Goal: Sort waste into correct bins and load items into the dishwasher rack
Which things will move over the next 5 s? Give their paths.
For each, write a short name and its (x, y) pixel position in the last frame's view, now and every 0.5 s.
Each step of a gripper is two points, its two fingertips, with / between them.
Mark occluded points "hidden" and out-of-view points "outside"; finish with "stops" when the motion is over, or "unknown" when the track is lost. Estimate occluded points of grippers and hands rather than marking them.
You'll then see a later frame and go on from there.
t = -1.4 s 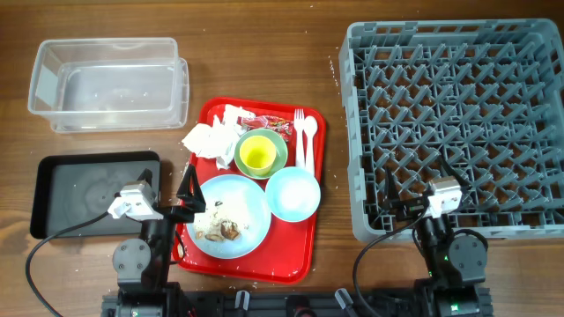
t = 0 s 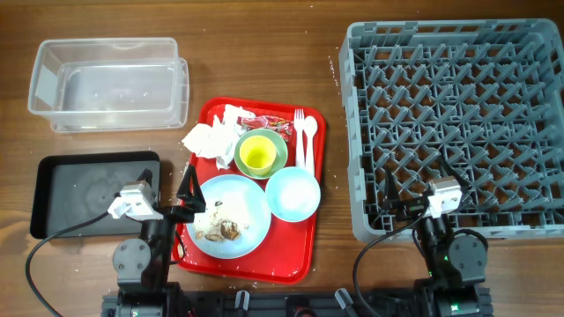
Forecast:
robot's left gripper: (149, 171)/(190, 166) (149, 171)/(190, 166) (149, 171)/(190, 166) (149, 171)/(190, 166) (149, 171)/(190, 166) (149, 171)/(190, 166) (149, 171)/(190, 166) (149, 171)/(190, 166) (196, 172)/(217, 177) (157, 154)/(190, 139) (176, 149)/(214, 121)

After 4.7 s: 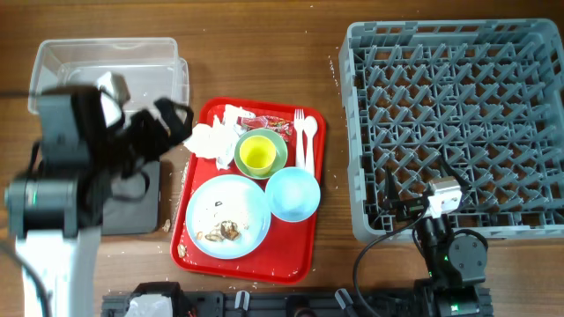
crumpled white napkin: (205, 139) (205, 139) (205, 139) (205, 139) (205, 139) hidden hidden hidden hidden hidden (137, 95)
robot's left gripper: (149, 134)/(190, 109) (192, 150)/(222, 128) (198, 150)/(216, 134) (209, 157)/(225, 143) (196, 155)/(212, 141) (212, 163)/(226, 152) (207, 161)/(218, 148) (211, 157)/(219, 146) (216, 155)/(216, 155) (196, 121)/(196, 121) (115, 71)/(122, 61)

